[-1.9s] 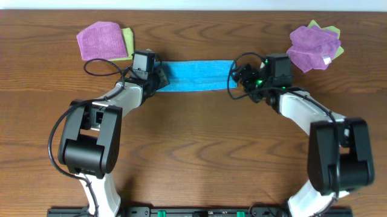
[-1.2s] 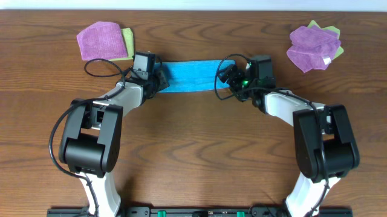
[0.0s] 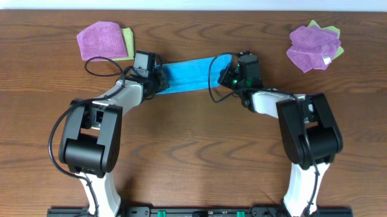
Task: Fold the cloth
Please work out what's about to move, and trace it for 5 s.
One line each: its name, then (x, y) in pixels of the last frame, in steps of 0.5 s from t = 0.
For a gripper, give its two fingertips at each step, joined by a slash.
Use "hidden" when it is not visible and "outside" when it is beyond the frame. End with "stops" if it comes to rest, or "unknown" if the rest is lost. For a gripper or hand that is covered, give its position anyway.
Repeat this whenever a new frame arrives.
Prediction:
blue cloth: (192, 74) (193, 81) (189, 81) (186, 81) (183, 82) (179, 82) (172, 81) (170, 81) (169, 82) stops
robot's left gripper: (162, 83)/(163, 82) (166, 85)/(166, 85) (168, 86)/(169, 86) (169, 87)/(170, 87) (171, 85)/(171, 85) (153, 75)/(154, 75) (134, 74)/(135, 74) (131, 76)/(132, 76) (131, 77)/(132, 77) (131, 77)/(131, 77) (121, 77)/(121, 77)
robot's right gripper: (223, 74)/(223, 74) (224, 81)/(224, 81) (215, 73)/(215, 73) (201, 75)/(201, 75) (197, 72)/(197, 72) (187, 74)/(187, 74) (173, 73)/(173, 73) (165, 73)/(165, 73) (163, 81)/(163, 81) (156, 86)/(163, 82) (143, 96)/(152, 90)

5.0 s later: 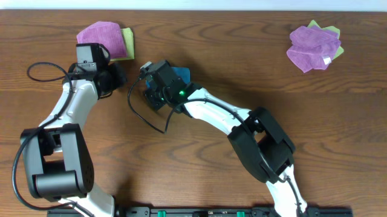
robot's left gripper: (121, 77)/(121, 77) (117, 77)/(118, 77) (109, 71)/(118, 66) (104, 79)/(126, 66) (116, 81)/(134, 66) (133, 89)/(150, 71) (144, 109)/(157, 90) (144, 110)/(155, 90) (150, 103)/(160, 84) (159, 92)/(162, 87) (165, 80)/(166, 80)
robot's right gripper: (143, 96)/(152, 90) (133, 113)/(152, 96) (137, 106)/(157, 88) (188, 77)/(214, 63) (251, 100)/(282, 91) (261, 137)/(292, 131) (261, 140)/(292, 135) stops

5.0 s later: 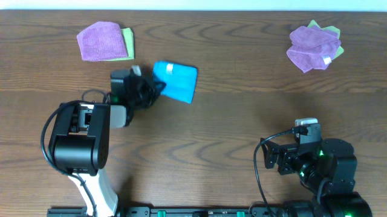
blue cloth: (175, 81) (155, 35) (117, 17) (115, 24) (113, 31) (112, 36) stops
robot's left gripper: (165, 80)/(166, 80) (145, 28)/(145, 27) (111, 13)/(111, 12) (111, 22)/(111, 21) (105, 38)/(105, 38) (100, 44)/(103, 38) (90, 50)/(99, 35) (80, 54)/(94, 35) (73, 41)/(94, 24) (114, 35)/(139, 25) (125, 42)/(146, 28)

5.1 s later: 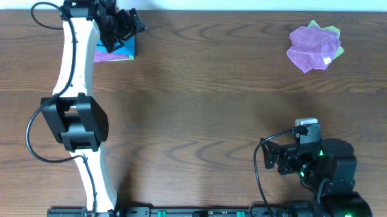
robot's left gripper: (125, 45)/(146, 30) (115, 40)/(139, 28) (106, 48)/(133, 40) (95, 83)/(125, 77) (94, 120)/(124, 114) (96, 136)/(125, 131) (96, 144)/(127, 142) (97, 147)/(127, 146) stops
robot's right gripper: (261, 140)/(292, 136) (261, 140)/(292, 136) (261, 140)/(292, 136) (261, 140)/(292, 136) (261, 140)/(292, 136) (261, 140)/(292, 136) (261, 140)/(292, 136) (261, 140)/(292, 136) (261, 140)/(292, 136) (262, 143)/(293, 139) (269, 147)/(301, 145)

